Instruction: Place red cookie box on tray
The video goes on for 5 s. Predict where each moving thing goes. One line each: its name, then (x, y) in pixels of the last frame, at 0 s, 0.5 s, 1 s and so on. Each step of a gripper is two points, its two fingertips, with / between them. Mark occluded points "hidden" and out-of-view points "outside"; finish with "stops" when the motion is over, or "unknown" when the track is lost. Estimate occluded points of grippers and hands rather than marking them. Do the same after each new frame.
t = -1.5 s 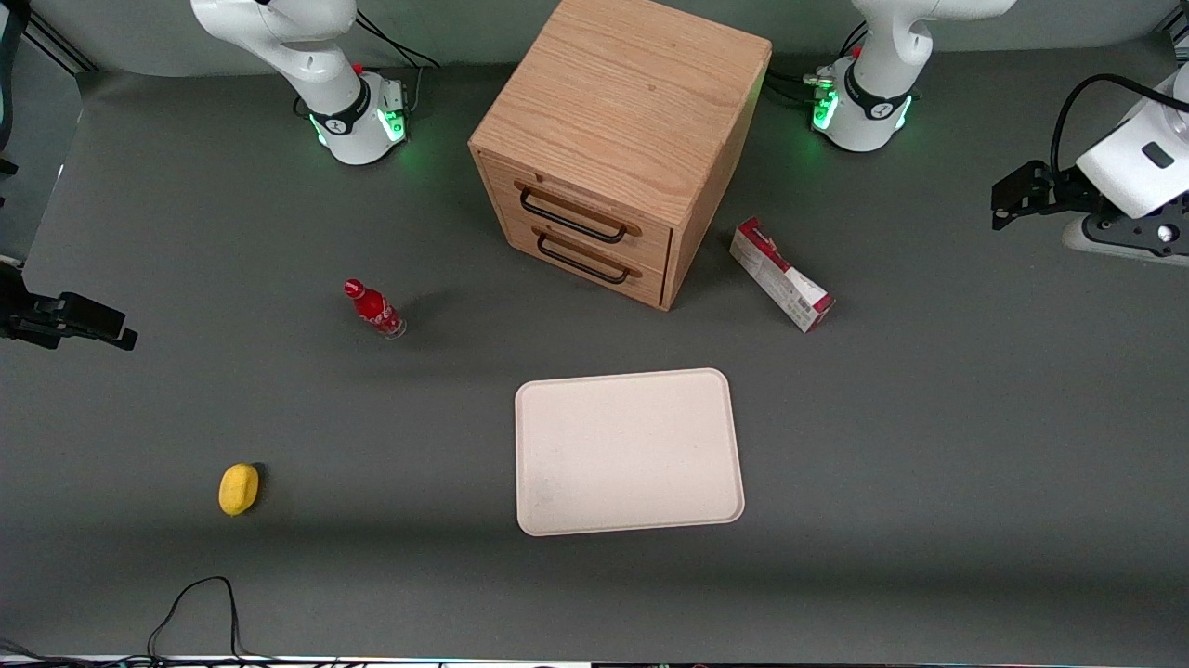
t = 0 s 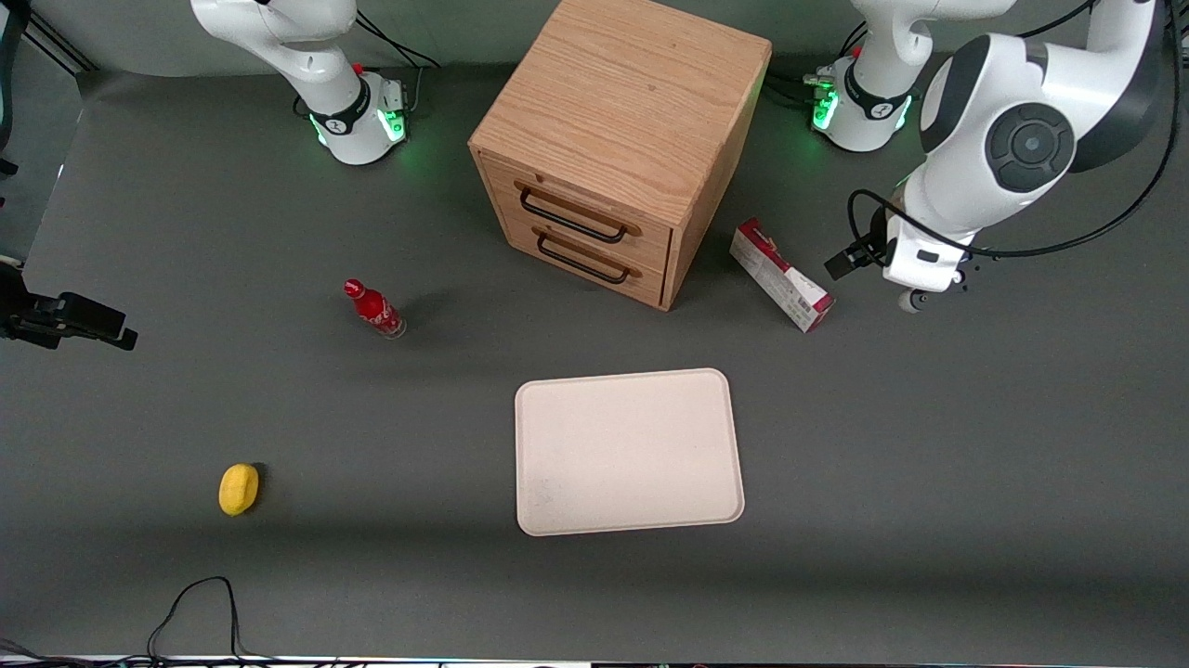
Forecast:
red and white cookie box: (780, 275) (780, 275) (780, 275) (780, 275) (779, 280) (779, 309) (780, 339) (753, 373) (704, 406) (701, 424) (706, 431)
gripper: (837, 270)/(889, 240) (805, 287)/(847, 255) (785, 288)/(819, 256) (769, 288)/(796, 262) (775, 279)/(778, 276) (781, 287)/(784, 285) (810, 326)/(813, 325) (744, 376)/(748, 376) (699, 405)/(702, 405) (699, 421)/(702, 420) (693, 439)/(724, 436)

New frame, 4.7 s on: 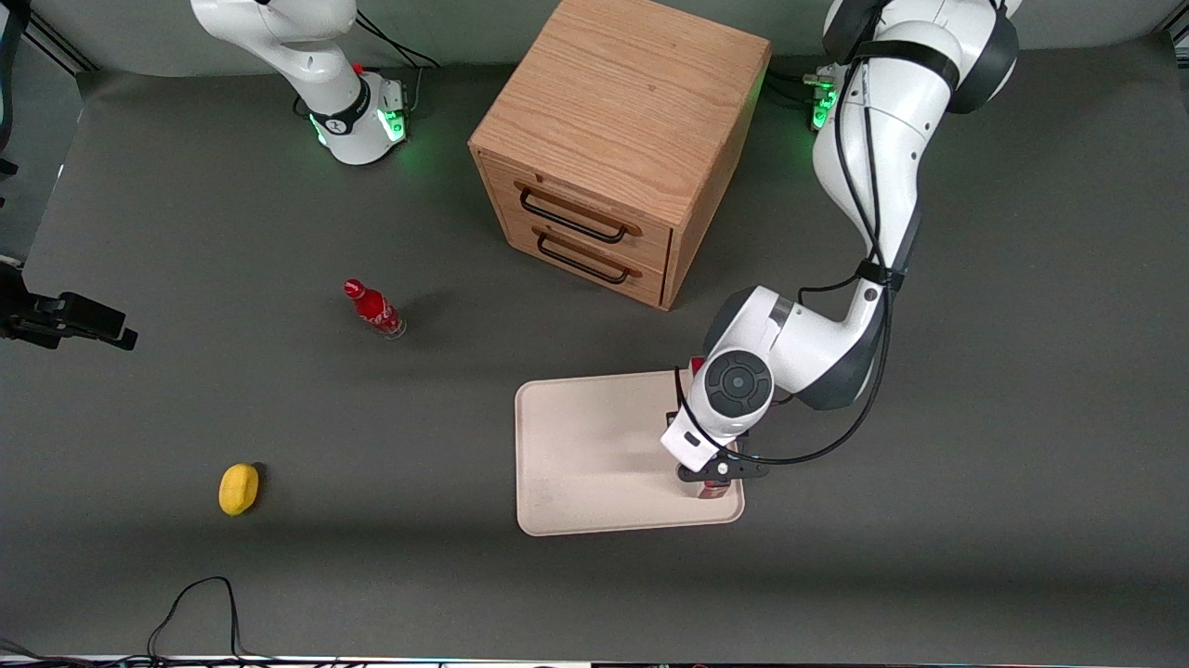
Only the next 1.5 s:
gripper: (703, 427)/(709, 427) (698, 446)/(747, 440) (825, 375)/(893, 363) (958, 255)/(1034, 248)

